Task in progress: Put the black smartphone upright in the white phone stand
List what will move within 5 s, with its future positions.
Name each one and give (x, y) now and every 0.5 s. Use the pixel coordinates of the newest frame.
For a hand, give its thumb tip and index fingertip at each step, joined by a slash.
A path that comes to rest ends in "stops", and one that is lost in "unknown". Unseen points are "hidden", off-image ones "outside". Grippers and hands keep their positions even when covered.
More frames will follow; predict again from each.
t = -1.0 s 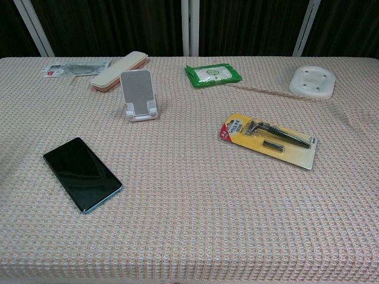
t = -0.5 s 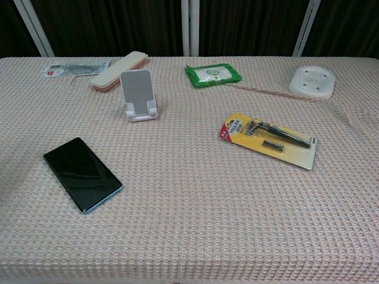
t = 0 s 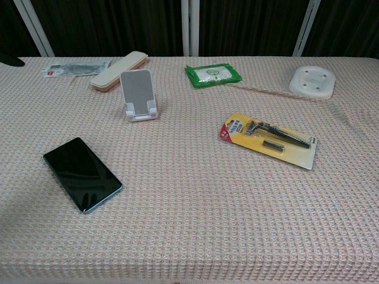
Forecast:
black smartphone: (82, 174) (82, 174) (82, 174) (82, 174) (82, 174) (81, 175) (84, 169) (83, 144) (77, 94) (105, 39) (134, 51)
left robot hand: (0, 112)/(24, 64) (46, 168)/(110, 122) (41, 179)/(103, 139) (48, 182)/(106, 146) (56, 180)/(110, 148) (58, 179)/(99, 155) (60, 175)/(99, 150) (59, 153)/(96, 124) (54, 101)/(91, 74) (82, 35)/(120, 22) (111, 40)/(155, 39)

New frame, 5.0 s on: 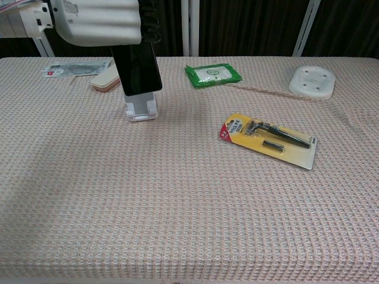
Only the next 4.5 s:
black smartphone: (134, 51) (143, 52) (142, 60) (143, 66) (138, 70) (134, 72) stops
left robot hand: (111, 40)/(155, 39) (120, 44)/(164, 46) (121, 54)/(162, 58) (122, 61)/(163, 65) (117, 66)/(158, 71) (112, 69)/(156, 74) (107, 70)/(166, 76) (96, 68)/(162, 65) (72, 60)/(133, 25) outside

